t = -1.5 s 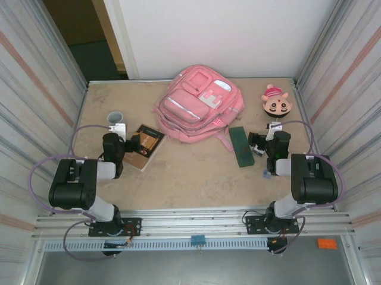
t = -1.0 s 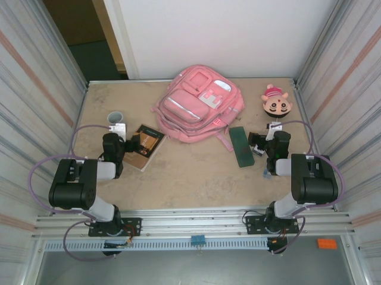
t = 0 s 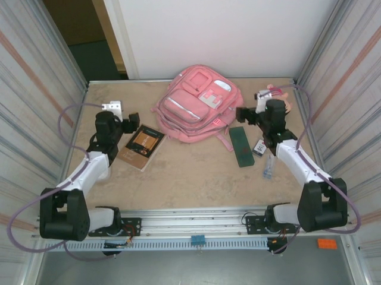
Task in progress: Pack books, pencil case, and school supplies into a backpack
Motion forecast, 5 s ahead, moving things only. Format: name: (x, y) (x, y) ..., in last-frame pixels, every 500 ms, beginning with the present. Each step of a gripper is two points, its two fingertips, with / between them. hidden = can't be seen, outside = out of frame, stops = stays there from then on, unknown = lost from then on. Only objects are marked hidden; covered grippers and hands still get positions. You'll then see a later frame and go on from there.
pink backpack: (199, 105) (199, 104) (199, 104) (198, 110) (196, 120) (196, 128) (196, 134) (196, 140) (195, 140) (196, 140) (185, 144)
black and brown book: (142, 148) (142, 148) (142, 147) (138, 146) (133, 144) (130, 144) (130, 144) (129, 143) (121, 138) stops
gray mug: hidden hidden (117, 121) (117, 121) (117, 121) (117, 121) (117, 121) (115, 120) (107, 116) stops
robot's left gripper: (116, 114)/(134, 113) (158, 138)/(168, 136) (155, 143)/(164, 140) (147, 138)/(155, 134) (138, 139)/(146, 133) (134, 139)/(141, 131) (144, 140)/(152, 134) (151, 139)/(159, 134) (142, 132)/(150, 127) (158, 138)/(165, 134) (146, 153)/(154, 149)
robot's right gripper: (242, 106)/(264, 104) (195, 127)/(212, 124) (171, 128)/(187, 121) (172, 124)/(177, 121) (180, 140)/(181, 139) (190, 164)/(191, 161) (211, 148)/(223, 144) (215, 151)/(227, 153) (220, 143)/(232, 148) (215, 131)/(225, 134) (196, 136)/(206, 137)

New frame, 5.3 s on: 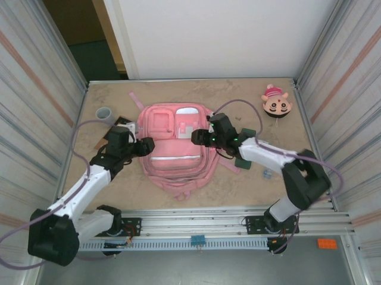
pink backpack: (179, 147) (179, 147) (179, 147) (179, 147) (179, 146) (176, 144) (173, 142) (173, 144) (173, 142) (173, 139) (175, 137)
robot's left gripper: (142, 143)/(152, 141) (177, 149)/(182, 162) (187, 152)/(187, 167) (187, 155)/(187, 169) (187, 160)/(187, 161) (171, 144)/(171, 145) (165, 142)/(165, 142) (164, 141)/(164, 142) (164, 139)/(164, 140) (166, 132)/(166, 133) (173, 126)/(173, 126)
robot's right gripper: (194, 134)/(205, 135) (216, 141)/(227, 142) (220, 142)/(231, 143) (221, 142)/(233, 143) (222, 142)/(233, 143) (223, 144)/(233, 144) (214, 147)/(222, 148) (216, 139)/(220, 139) (216, 141)/(216, 141) (211, 142)/(211, 142) (198, 151)/(198, 151)

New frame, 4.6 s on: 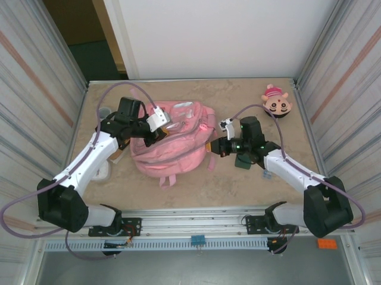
pink backpack: (173, 138) (175, 137) (178, 135) (180, 136) (179, 138) (177, 140) (176, 139) (175, 138) (175, 138) (176, 139) (178, 139)
robot's left gripper: (167, 131)/(167, 131) (175, 125)/(175, 125) (185, 123)/(185, 124) (185, 129)/(185, 130) (177, 123)/(183, 129) (170, 143)/(178, 147) (173, 155)/(181, 158) (176, 159)/(184, 161) (178, 160)/(181, 160) (180, 161)/(181, 161) (182, 164)/(183, 164)
robot's right gripper: (207, 144)/(208, 144) (198, 151)/(198, 151) (190, 155)/(196, 155) (197, 144)/(205, 149) (195, 142)/(196, 143) (189, 140)/(189, 140) (187, 138)/(187, 139) (186, 138)/(186, 138) (185, 140)/(185, 140) (185, 141)/(185, 141) (186, 145)/(186, 145)

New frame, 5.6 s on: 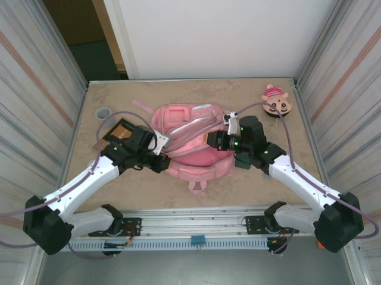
pink backpack: (193, 142) (195, 140) (196, 143) (197, 147) (193, 141) (191, 131) (194, 132) (197, 141) stops
robot's left gripper: (169, 162)/(169, 162) (174, 158)/(175, 158) (161, 155)/(162, 155) (152, 143)/(152, 143) (137, 137)/(148, 136) (135, 141)/(146, 139) (139, 146)/(149, 143) (137, 144)/(144, 139) (169, 150)/(177, 147) (175, 153)/(178, 151) (176, 140)/(176, 140)
robot's right gripper: (205, 135)/(208, 135) (188, 145)/(195, 148) (195, 131)/(195, 131) (203, 125)/(203, 125) (195, 119)/(195, 119) (187, 117)/(188, 117) (185, 157)/(194, 159) (189, 165)/(200, 169) (191, 163)/(199, 167) (191, 162)/(198, 165) (192, 166)/(203, 172)

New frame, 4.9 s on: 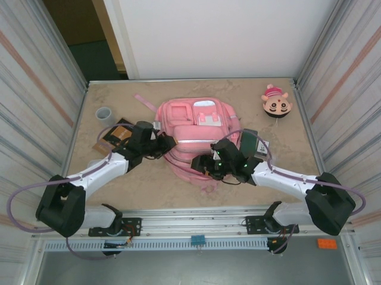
black and brown book: (117, 140) (117, 140) (117, 140) (117, 140) (117, 140) (117, 140) (117, 140) (118, 140) (122, 141) (131, 149) (134, 150)
robot's left gripper: (176, 142)/(176, 142) (176, 143)/(176, 143) (177, 152)/(177, 152) (175, 146)/(181, 144) (124, 139)/(130, 132) (118, 152)/(124, 145) (119, 156)/(124, 150) (111, 139)/(116, 133) (116, 150)/(120, 144) (130, 154)/(136, 148) (128, 150)/(131, 146)
robot's right gripper: (191, 164)/(202, 170) (196, 164)/(207, 170) (201, 151)/(210, 156) (205, 148)/(217, 153) (187, 145)/(199, 144) (176, 147)/(189, 144) (177, 148)/(190, 146) (175, 147)/(189, 145) (176, 147)/(189, 145) (173, 147)/(186, 145) (166, 145)/(179, 143)

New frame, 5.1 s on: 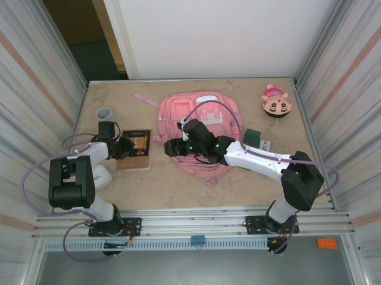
black and brown book: (134, 150) (149, 166) (149, 166) (149, 166) (149, 166) (150, 166) (151, 164) (149, 151) (163, 137) (178, 133) (189, 128)
robot's left gripper: (129, 150)/(133, 146) (143, 168)/(147, 163) (124, 166)/(130, 158) (127, 172)/(132, 164) (132, 174)/(137, 166) (138, 170)/(143, 164) (140, 162)/(141, 161) (137, 146)/(139, 145) (153, 135)/(155, 135) (164, 132)/(164, 133) (175, 127)/(175, 129)
robot's right gripper: (166, 145)/(179, 143) (163, 147)/(176, 144) (150, 149)/(162, 147) (153, 159)/(166, 155) (159, 160)/(164, 158) (162, 158)/(165, 158) (161, 159)/(165, 158) (169, 142)/(177, 141) (193, 127)/(204, 124) (199, 136)/(212, 130) (190, 143)/(197, 137)

